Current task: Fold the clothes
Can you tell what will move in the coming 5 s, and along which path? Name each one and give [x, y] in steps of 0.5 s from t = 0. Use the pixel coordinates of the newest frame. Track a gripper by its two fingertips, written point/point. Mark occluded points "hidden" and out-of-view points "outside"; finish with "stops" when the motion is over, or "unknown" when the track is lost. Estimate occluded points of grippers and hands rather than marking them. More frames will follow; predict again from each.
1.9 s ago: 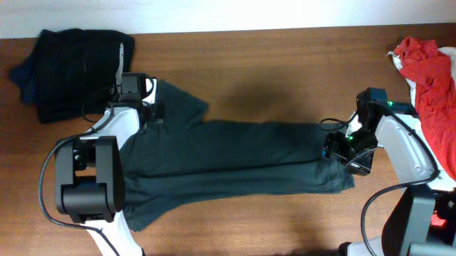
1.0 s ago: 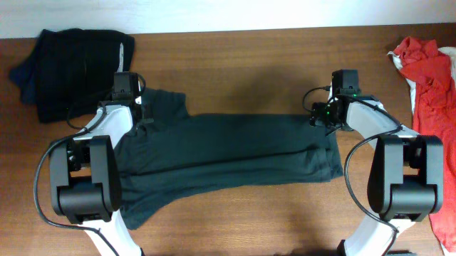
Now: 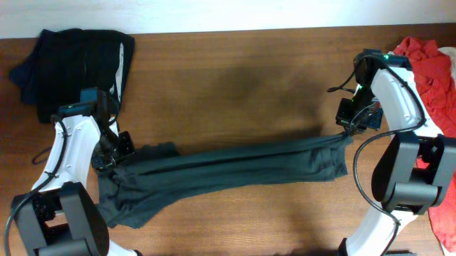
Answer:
dark green T-shirt with white lettering: [207, 174] [212, 179] [212, 180] [211, 180] [206, 182] [201, 184] [196, 185] [192, 186] [187, 187] stops
robot's left gripper: [126, 163]/[126, 163] [135, 197]/[135, 197] [140, 211]/[140, 210] [136, 188]/[143, 184] [154, 201]/[154, 201] [108, 197]/[108, 197] [106, 181]/[131, 154] [142, 164]/[172, 149] [148, 159]/[178, 144] [147, 161]/[178, 146] [206, 161]/[206, 161]
robot's right gripper: [348, 133]/[348, 133] [356, 141]/[356, 141] [344, 147]/[372, 155] [327, 136]/[330, 136] [304, 171]/[304, 171] [325, 165]/[326, 165] [321, 151]/[347, 166] [321, 170]/[321, 170] [308, 165]/[309, 165] [232, 184]/[250, 182] [298, 152]/[298, 152]

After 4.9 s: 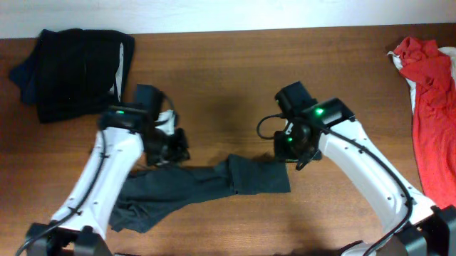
dark green T-shirt with white lettering: [184, 188] [184, 188] [184, 188] [184, 188] [184, 188] [185, 188] [202, 183] [232, 172] [241, 166] [221, 166] [204, 161]
robot's left gripper: [184, 159]/[189, 157] [237, 172]/[237, 172] [208, 179]/[208, 179] [116, 175]/[153, 160] [93, 187]/[120, 164] [114, 196]/[125, 187] [140, 165]/[141, 165] [239, 157]/[239, 157] [242, 144]/[242, 144] [181, 140]/[182, 140] [165, 127]/[165, 127]
robot's right gripper: [285, 156]/[289, 157] [279, 173]/[279, 173] [289, 176]/[289, 176] [303, 142]/[336, 151] [307, 143]/[339, 152] [307, 143]/[339, 152] [298, 156]/[328, 167] [276, 172]/[306, 179] [276, 173]/[306, 180] [282, 173]/[313, 179] [307, 153]/[340, 162]

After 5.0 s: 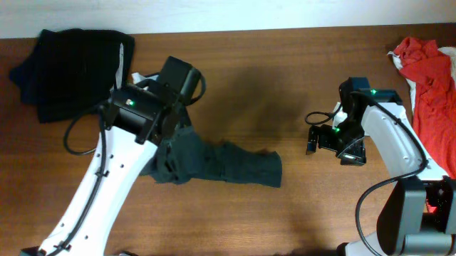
dark green T-shirt with white lettering: [204, 161] [249, 170] [248, 169] [247, 169] [255, 183] [257, 189] [260, 177] [264, 172] [264, 172] [266, 170] [270, 168]
robot's left gripper: [165, 127]/[165, 127] [245, 147]/[262, 148] [155, 134]/[197, 125] [227, 159]/[247, 164] [262, 179]/[267, 181] [198, 159]/[233, 161] [201, 170]/[233, 170] [199, 167]/[231, 169] [199, 168]/[232, 169] [195, 173]/[229, 174] [196, 172]/[230, 173]
robot's right gripper: [307, 153]/[340, 162] [307, 152]/[339, 162] [311, 149]/[340, 162] [298, 151]/[327, 161] [298, 150]/[327, 160] [285, 156]/[313, 162] [286, 150]/[286, 150] [300, 140]/[334, 146] [276, 179]/[297, 179] [287, 148]/[287, 148] [282, 137]/[303, 135]

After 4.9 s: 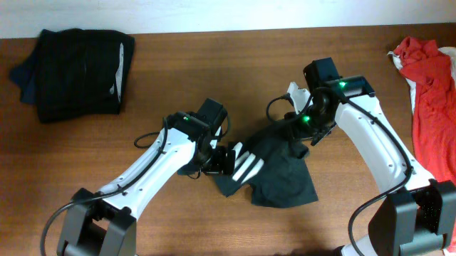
dark green T-shirt with white lettering: [270, 168] [270, 169] [269, 169] [260, 164] [250, 160] [246, 160] [245, 162] [250, 163] [258, 157] [257, 145] [251, 144]
robot's left gripper: [196, 171]/[230, 172] [196, 172]/[230, 173] [195, 173]/[230, 174] [196, 172]/[230, 174] [195, 173]/[229, 174] [213, 193]/[234, 197] [203, 194]/[233, 198] [204, 193]/[233, 198] [246, 187]/[263, 195] [250, 157]/[262, 161] [229, 149]/[242, 152]
robot's right gripper: [285, 138]/[291, 137] [310, 164]/[336, 173] [294, 195]/[311, 210] [285, 186]/[286, 186] [243, 175]/[244, 175] [240, 156]/[261, 168] [261, 157]/[287, 164] [275, 144]/[275, 144] [273, 133]/[273, 133] [270, 126]/[270, 126] [274, 135]/[275, 135]

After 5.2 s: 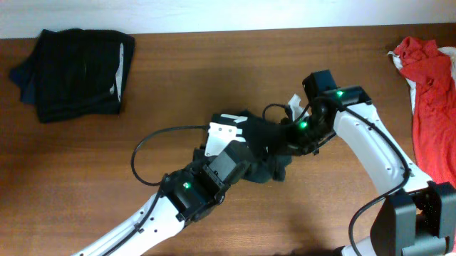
dark green T-shirt with white lettering: [249, 146] [256, 148] [248, 162] [221, 196] [219, 196] [218, 196] [217, 196] [221, 193] [227, 188] [225, 185] [204, 169]
robot's left gripper: [214, 145]/[228, 147] [207, 149]/[232, 152] [212, 139]/[227, 140] [178, 195]/[183, 195] [177, 193]/[177, 193] [169, 213]/[169, 213] [204, 174]/[204, 174] [205, 177]/[205, 177] [216, 187]/[216, 187] [155, 198]/[187, 186] [163, 141]/[164, 140]
robot's right gripper: [273, 149]/[273, 150] [286, 163]/[307, 170] [270, 152]/[283, 154] [286, 149]/[286, 149] [243, 189]/[246, 188] [256, 173]/[256, 173] [227, 195]/[229, 195] [260, 200]/[260, 201] [258, 196]/[258, 196] [298, 142]/[325, 159] [304, 142]/[332, 160]

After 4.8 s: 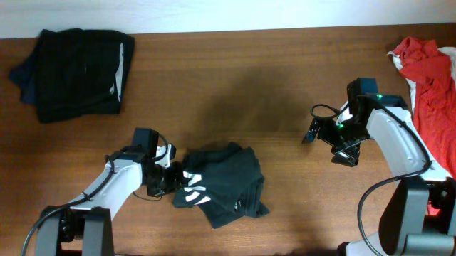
dark green T-shirt with white lettering: [224, 183] [174, 147] [124, 111] [74, 75] [76, 78] [74, 79] stops
robot's left gripper: [181, 187]/[188, 185] [107, 86]/[108, 86] [56, 53]/[58, 52] [29, 63]/[61, 45] [44, 90]/[44, 90] [30, 105]/[30, 105] [30, 104]/[30, 104] [56, 64]/[57, 64] [43, 68]/[82, 57] [94, 169]/[133, 158] [134, 134]/[176, 158]

